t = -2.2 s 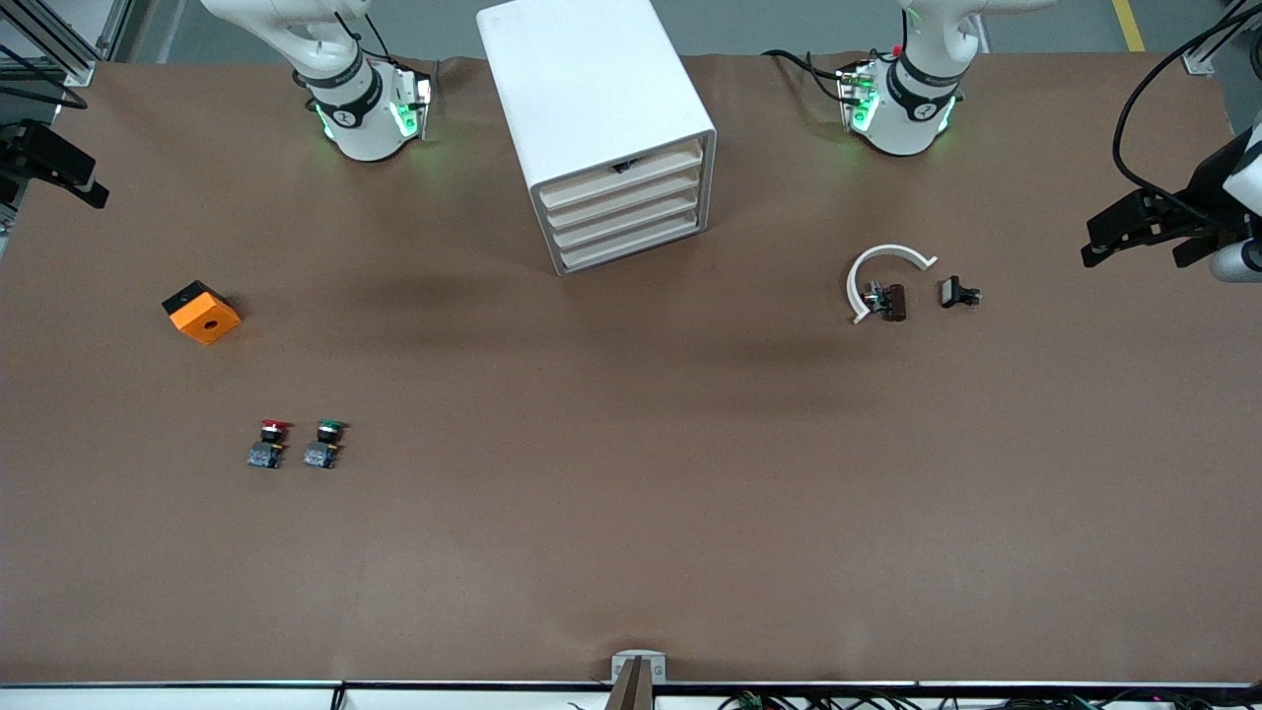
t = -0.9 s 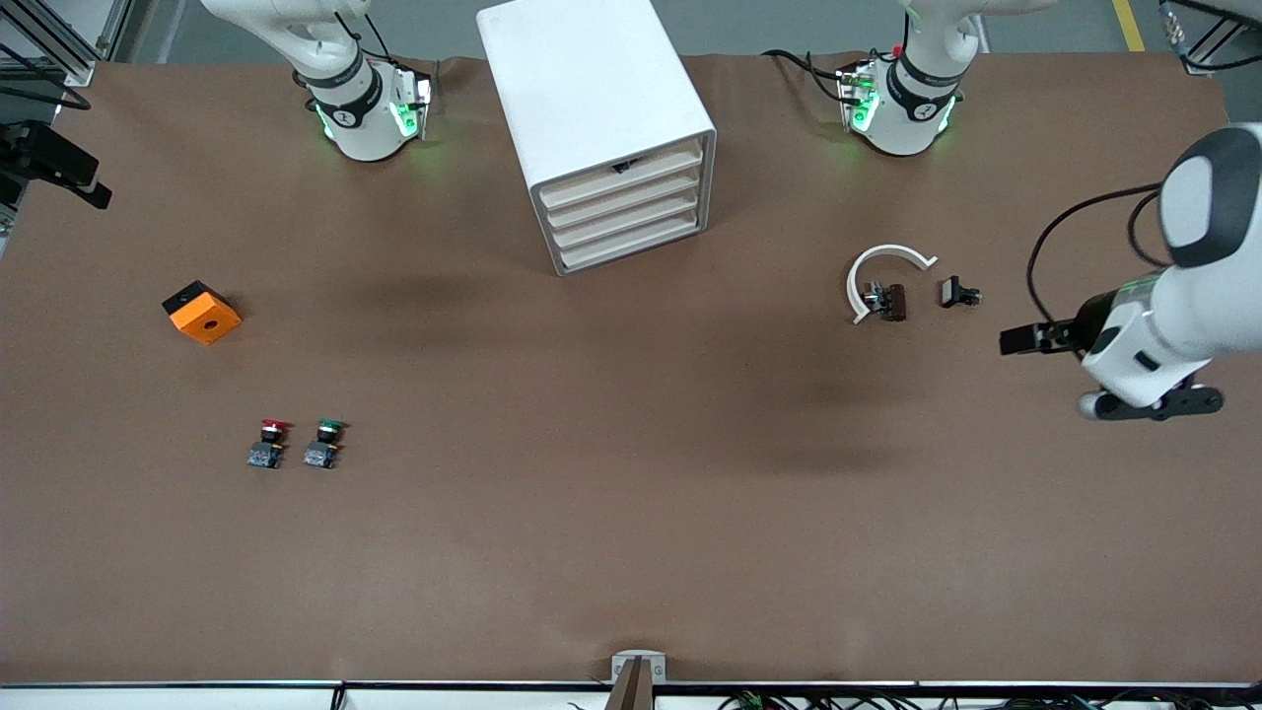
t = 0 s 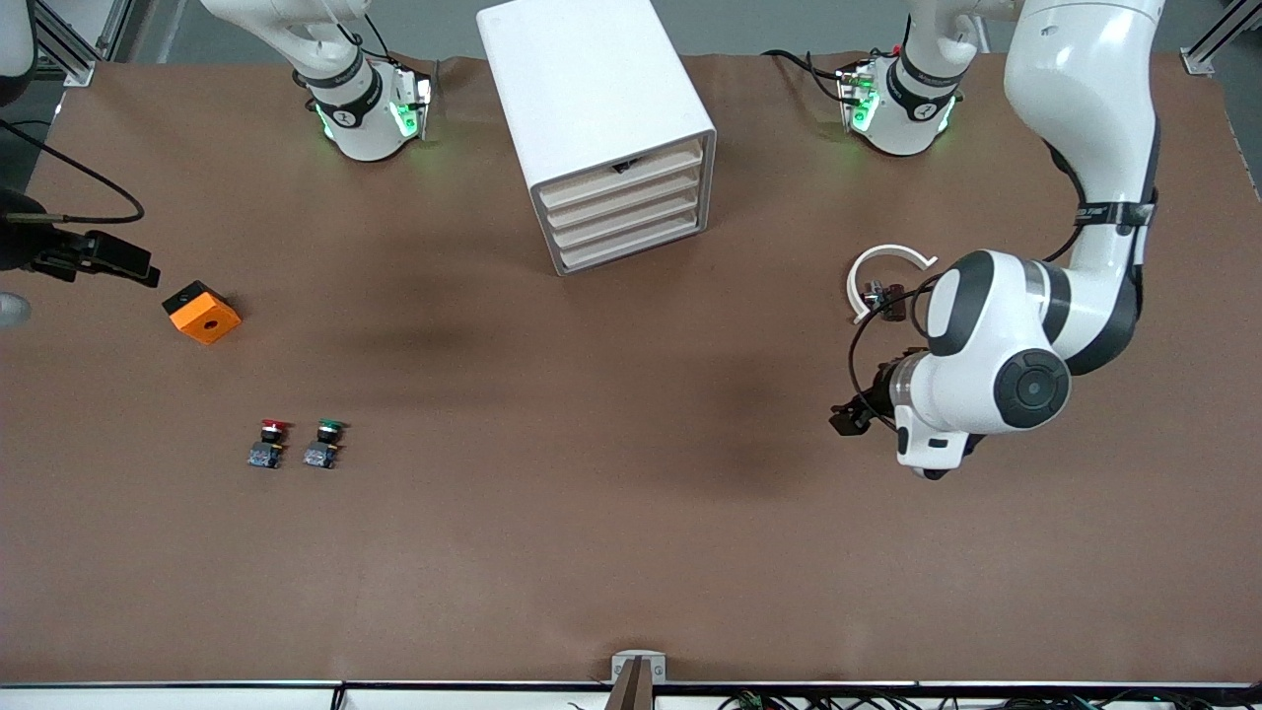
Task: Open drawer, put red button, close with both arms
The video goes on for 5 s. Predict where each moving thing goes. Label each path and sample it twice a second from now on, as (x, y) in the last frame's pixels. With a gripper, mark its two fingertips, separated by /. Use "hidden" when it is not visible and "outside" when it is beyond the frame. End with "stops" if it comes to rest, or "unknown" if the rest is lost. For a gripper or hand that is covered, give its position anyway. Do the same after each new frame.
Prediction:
red push button: (268, 444) (268, 444) (268, 444) (268, 444) (268, 444) (268, 444) (268, 444) (268, 444) (269, 441) (263, 431) (252, 414)
robot's left gripper: (834, 411)/(876, 371) (780, 380)/(803, 326) (748, 341)/(760, 286) (714, 312)/(722, 262) (684, 290)/(693, 244) (670, 267)/(674, 240) (666, 226)/(669, 204) (672, 220)/(674, 200) (670, 210)/(671, 191) (659, 200)/(660, 181) (652, 192)/(651, 176)
robot's right gripper: (76, 273)/(153, 279) (106, 338)/(177, 345) (139, 407)/(203, 417) (168, 436)/(220, 451) (201, 442)/(250, 458) (219, 452)/(267, 464) (233, 456)/(281, 467) (241, 455)/(279, 463) (252, 456)/(273, 461) (248, 445)/(270, 450) (236, 429)/(258, 434)

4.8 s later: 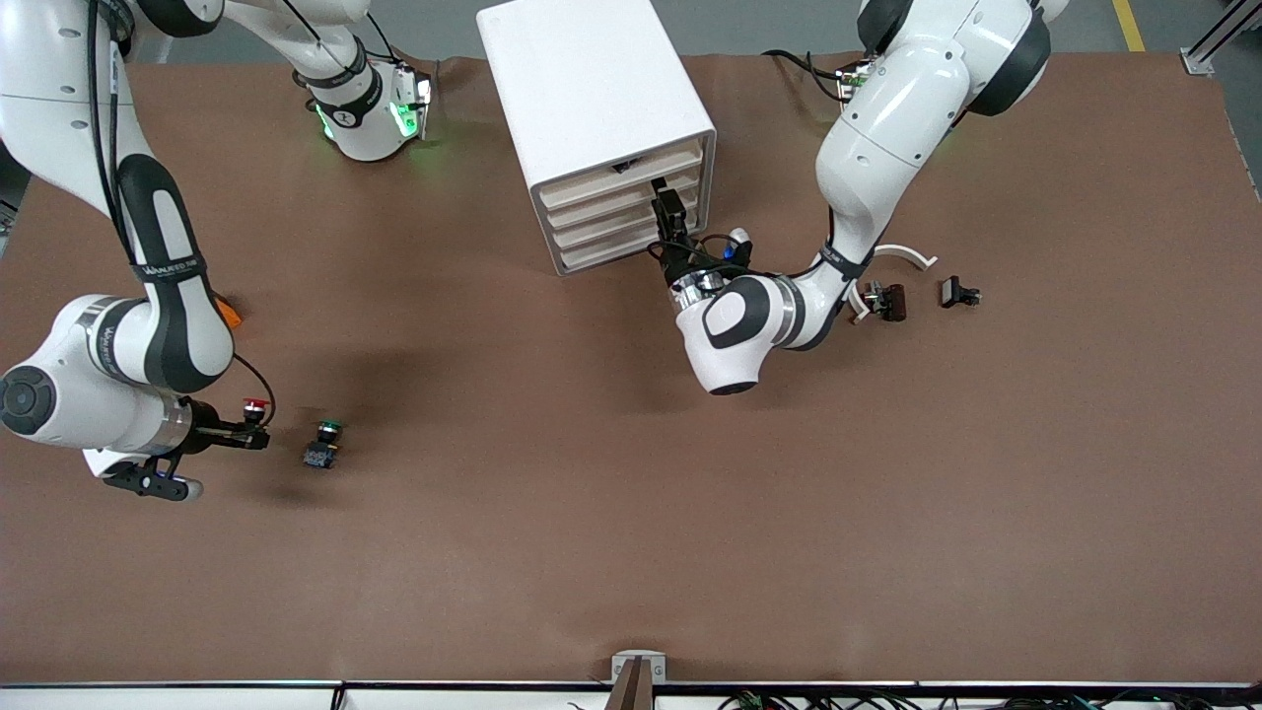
red push button: (252, 424) (251, 398) (212, 349) (210, 318) (283, 318) (393, 312) (489, 289) (556, 268) (624, 246) (663, 238) (674, 237)
white cabinet drawer: (619, 174) (619, 174) (621, 177) (628, 198) (636, 220) (641, 233) stops
robot's left gripper: (655, 198)/(655, 179) (648, 183)/(647, 175) (649, 183)/(648, 179) (665, 212)/(664, 209) (681, 243)/(681, 240) (687, 253)/(686, 245) (693, 270)/(690, 241) (694, 280)/(697, 245) (710, 296)/(731, 252) (727, 298)/(768, 259) (732, 357)/(775, 325)
robot's right gripper: (237, 436)/(259, 441) (239, 412)/(262, 419) (202, 360)/(226, 369) (188, 323)/(213, 334) (263, 324)/(287, 338) (376, 320)/(398, 337) (498, 289)/(518, 307) (582, 267)/(600, 285) (615, 239)/(632, 257) (646, 249)/(661, 267) (655, 242)/(671, 259)

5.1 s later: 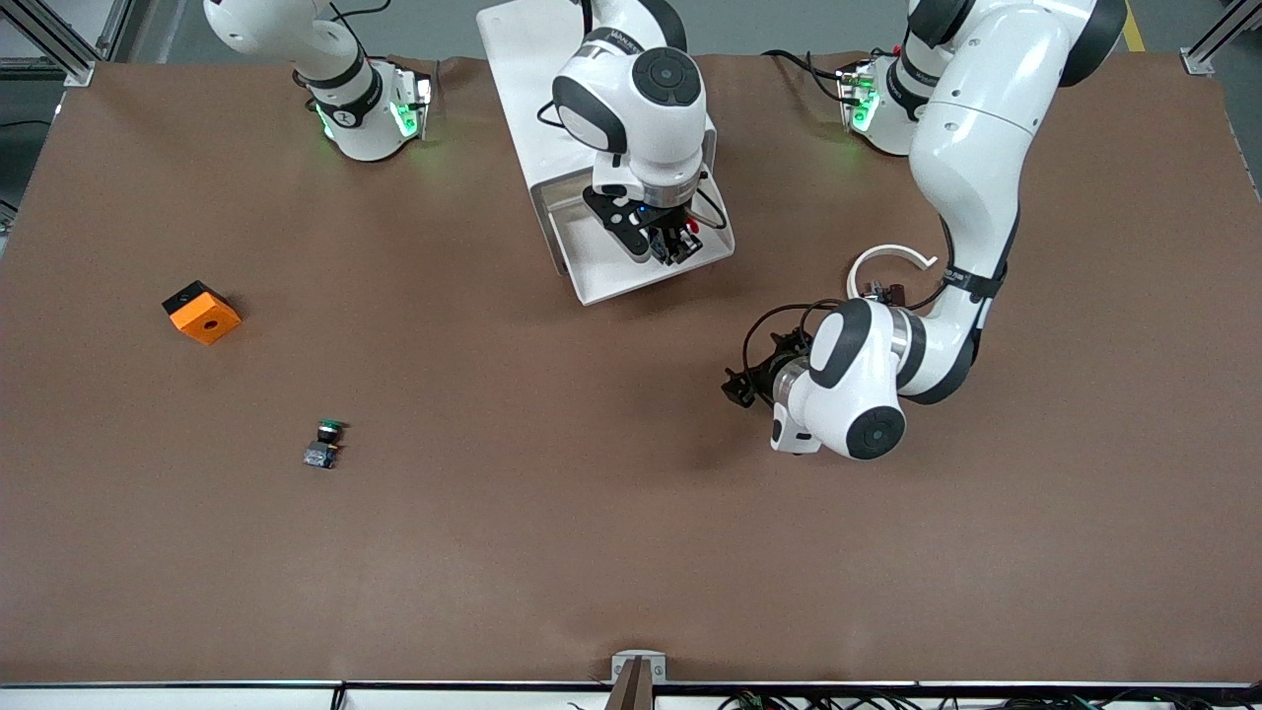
white cabinet drawer: (641, 233) (641, 233) (641, 233) (641, 233) (641, 233) (641, 233) (641, 233) (640, 230) (632, 208) (625, 190) (619, 174)
robot's left gripper: (730, 370)/(771, 337) (732, 394)/(776, 364) (739, 414)/(787, 382) (732, 408)/(781, 378) (713, 380)/(763, 354) (682, 354)/(733, 332) (664, 338)/(715, 317) (640, 306)/(690, 286) (619, 282)/(666, 261) (613, 242)/(660, 219) (601, 221)/(647, 197)
robot's right gripper: (654, 242)/(670, 259) (652, 240)/(668, 257) (655, 235)/(672, 251) (654, 236)/(672, 254) (646, 226)/(685, 261) (606, 242)/(658, 267) (499, 282)/(562, 296) (306, 331)/(378, 333) (139, 324)/(215, 321) (60, 300)/(136, 303) (48, 298)/(127, 301)

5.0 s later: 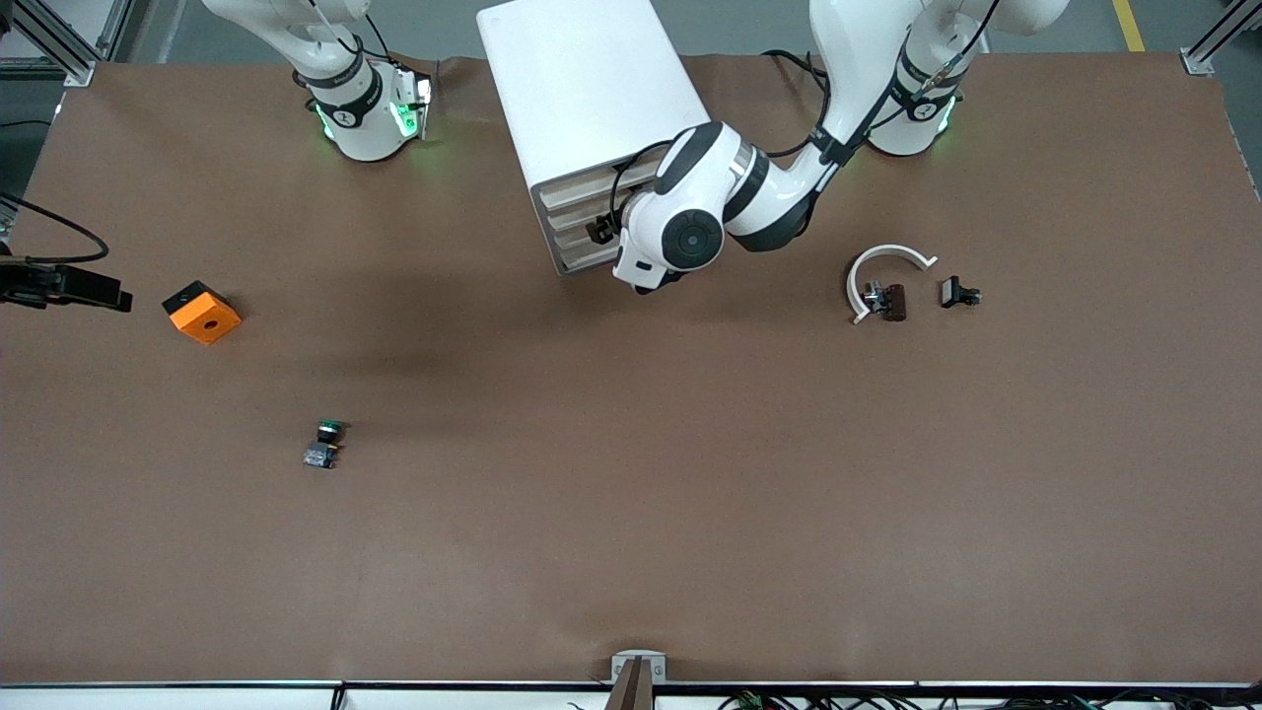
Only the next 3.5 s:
robot's left gripper: (600, 220)/(646, 196) (597, 216)/(643, 192) (604, 244)/(652, 218) (697, 337)/(744, 301) (838, 360)/(887, 325) (999, 268)/(1061, 257) (1077, 232)/(1155, 231) (1086, 275)/(1168, 275)
robot's right gripper: (46, 298)/(125, 301) (21, 269)/(104, 273) outside/(78, 213) (2, 214)/(89, 220) outside/(82, 222) stops

